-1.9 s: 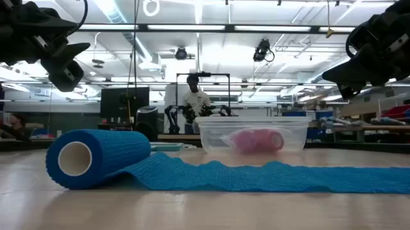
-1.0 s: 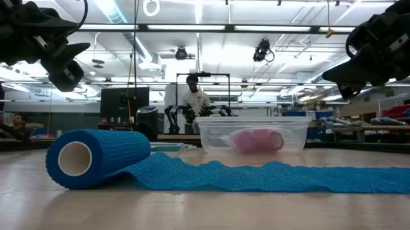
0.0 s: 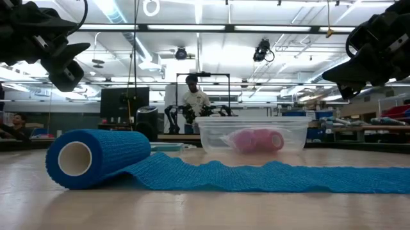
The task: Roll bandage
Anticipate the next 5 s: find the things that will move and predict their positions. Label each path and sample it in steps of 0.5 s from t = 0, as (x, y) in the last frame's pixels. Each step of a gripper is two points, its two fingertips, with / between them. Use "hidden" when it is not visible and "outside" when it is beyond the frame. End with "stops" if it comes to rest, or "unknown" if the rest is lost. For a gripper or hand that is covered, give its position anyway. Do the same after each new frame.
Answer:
blue bandage roll: (99, 158) (99, 158) (99, 158) (99, 158) (99, 158) (99, 158) (99, 158) (99, 158) (100, 158) (105, 158) (119, 158)
robot's left gripper: (88, 47)/(75, 28) (93, 46)/(82, 27) (92, 46)/(81, 27) (105, 46)/(96, 32) (149, 10)/outside (152, 19)/outside (135, 90)/(123, 78) (103, 107)/(75, 100) (112, 124)/(86, 124) (136, 132)/(115, 135) (179, 147)/(162, 156)
robot's right gripper: (323, 76)/(323, 76) (323, 76)/(323, 76) (323, 75)/(322, 75) (314, 54)/(314, 54) (317, 10)/(316, 10) (312, 39)/(312, 40) (337, 110)/(336, 110) (362, 116)/(362, 116) outside outside (409, 170)/(408, 170)

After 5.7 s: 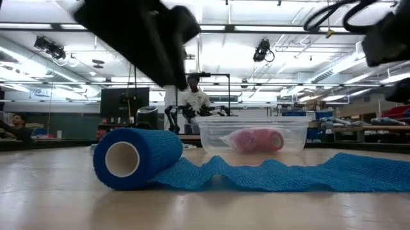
blue bandage roll: (138, 157) (139, 157) (155, 158) (176, 158) (168, 157) (167, 157) (175, 157) (199, 157) (216, 158) (216, 158) (258, 160)
robot's left gripper: (173, 94)/(152, 92) (144, 128)/(118, 129) (174, 140)/(155, 144) (216, 128)/(209, 132) (187, 84)/(183, 67) (154, 126)/(144, 119) (175, 132)/(168, 131) (222, 137)/(220, 136) (286, 116)/(296, 108) (204, 115)/(196, 113) (246, 132)/(246, 132)

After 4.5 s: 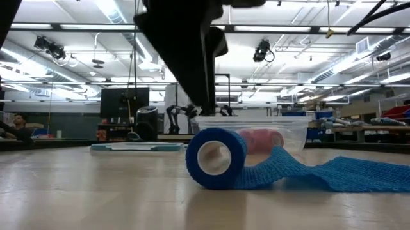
blue bandage roll: (216, 158) (258, 160) (280, 161) (297, 161) (294, 161) (291, 161) (290, 162) (302, 161) (331, 163) (339, 163) (356, 165)
robot's left gripper: (204, 115)/(196, 113) (246, 132)/(246, 132) (294, 148)/(304, 149) (331, 101)/(348, 91) (282, 93)/(284, 86) (308, 155)/(313, 164) (299, 154)/(308, 159) (316, 152)/(333, 157) (409, 161)/outside (320, 89)/(333, 76) (355, 136)/(378, 141)

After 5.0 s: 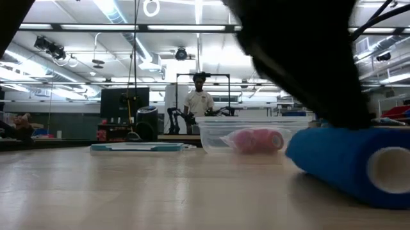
blue bandage roll: (356, 165) (381, 161) (383, 160) (390, 157) (395, 155) (399, 153) (402, 151) (405, 151) (408, 150) (408, 150) hidden
robot's left gripper: (355, 136)/(378, 141) outside (381, 118)/outside outside outside outside outside outside outside outside outside

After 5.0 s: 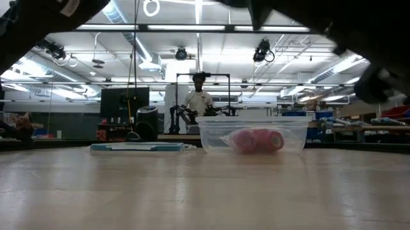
robot's right gripper: outside outside outside outside outside outside outside outside outside outside (406, 39)/(406, 40)

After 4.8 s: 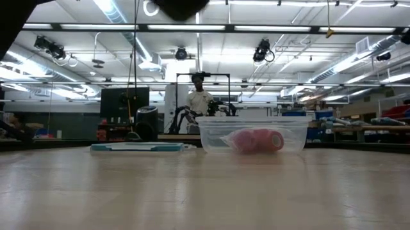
plastic bag of pink bandages: (254, 141) (254, 141) (254, 141) (254, 141) (254, 141) (254, 141) (257, 139) (260, 135) (264, 132) (270, 126) (265, 101)
robot's left gripper: outside (324, 8)/outside (293, 71)/(298, 57) (265, 79)/(269, 73) (231, 103)/(235, 99) (229, 106)/(232, 101) (226, 108)/(229, 104) (225, 109)/(229, 104) (229, 106)/(232, 101) (232, 100)/(236, 95) (230, 99)/(231, 89)
robot's right gripper: (408, 40)/(408, 40) (392, 46)/(391, 46) (338, 71)/(338, 71) (317, 79)/(317, 79) (276, 82)/(276, 82) (269, 114)/(269, 115) (273, 137)/(270, 137) (277, 150)/(276, 150) (273, 122)/(273, 122) (273, 103)/(273, 103) (269, 80)/(269, 80)

